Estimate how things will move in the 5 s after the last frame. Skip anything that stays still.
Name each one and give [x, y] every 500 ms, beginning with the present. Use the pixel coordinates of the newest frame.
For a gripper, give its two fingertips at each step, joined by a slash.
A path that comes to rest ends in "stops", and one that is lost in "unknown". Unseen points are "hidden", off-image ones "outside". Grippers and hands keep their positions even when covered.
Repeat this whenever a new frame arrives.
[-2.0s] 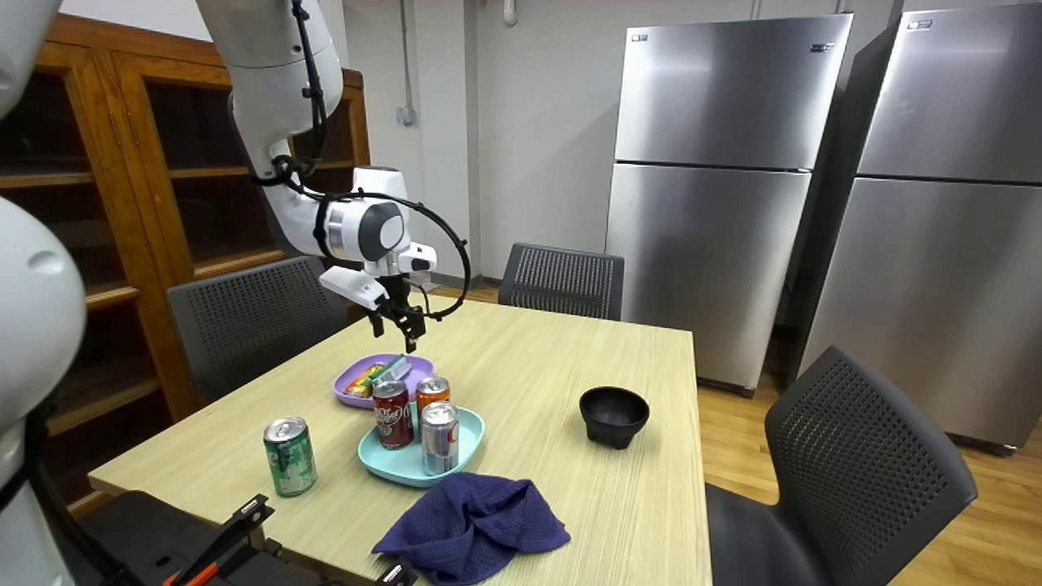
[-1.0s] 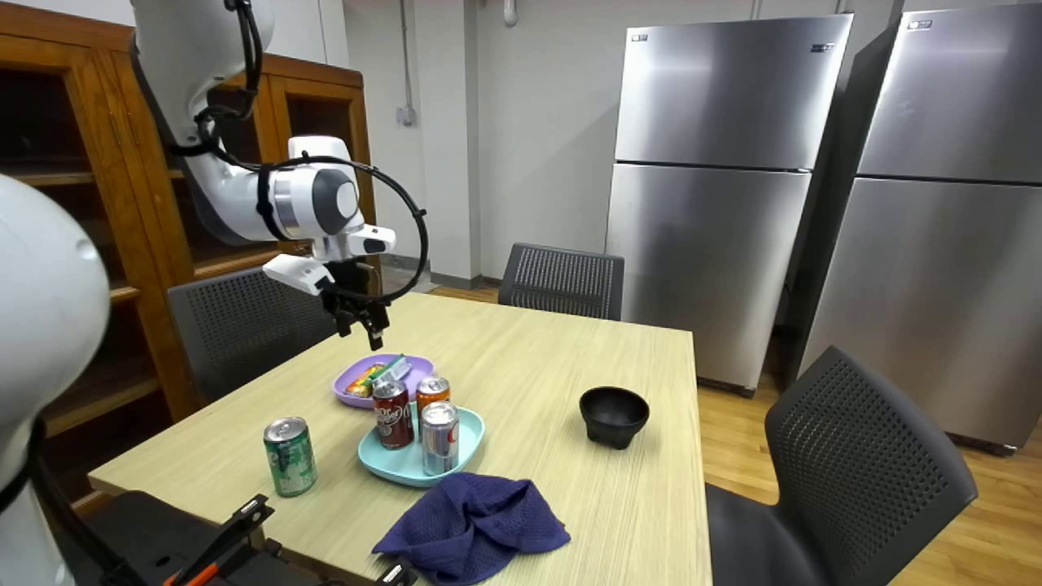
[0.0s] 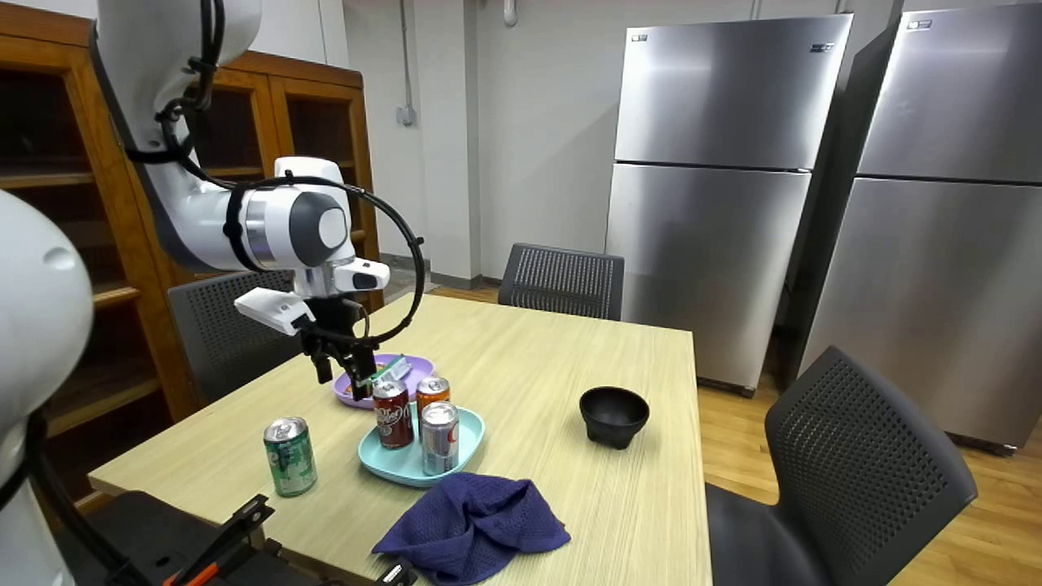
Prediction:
green soda can: [290, 456] [290, 456] [290, 456] [290, 456] [290, 456] [290, 456] [290, 456] [290, 456] [291, 454] [297, 439] [322, 426]
gripper: [362, 396]/[327, 382] [354, 413]/[313, 395] [339, 427]/[294, 410] [342, 431]/[295, 414] [334, 432]/[286, 416] [314, 435]/[265, 424] [312, 437]/[267, 425] [309, 443]/[266, 431] [304, 445]/[275, 437] [311, 428]/[281, 421] [335, 416]/[307, 407]

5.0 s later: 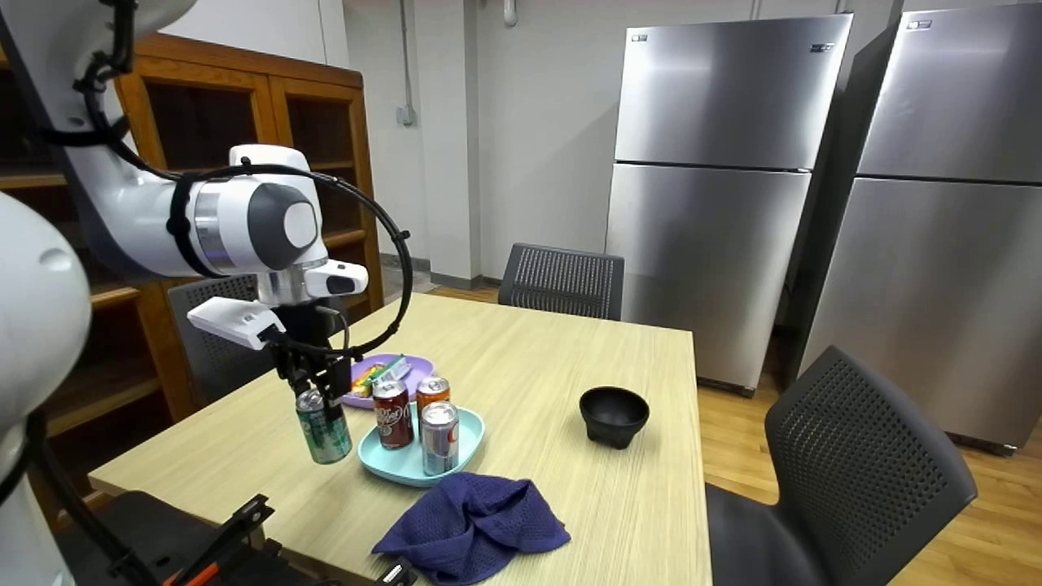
green soda can: [322, 426] [353, 428] [367, 428] [380, 427] [390, 428] [394, 433] [398, 438] stops
gripper: [335, 416]/[307, 407] [364, 418]/[338, 406] [386, 423]/[362, 409] [395, 420]/[372, 405] [400, 421]/[378, 407] [406, 429]/[385, 413] [407, 433]/[387, 417] [412, 433]/[385, 411] [395, 429]/[360, 407] [367, 416]/[327, 399] [363, 415]/[323, 398]

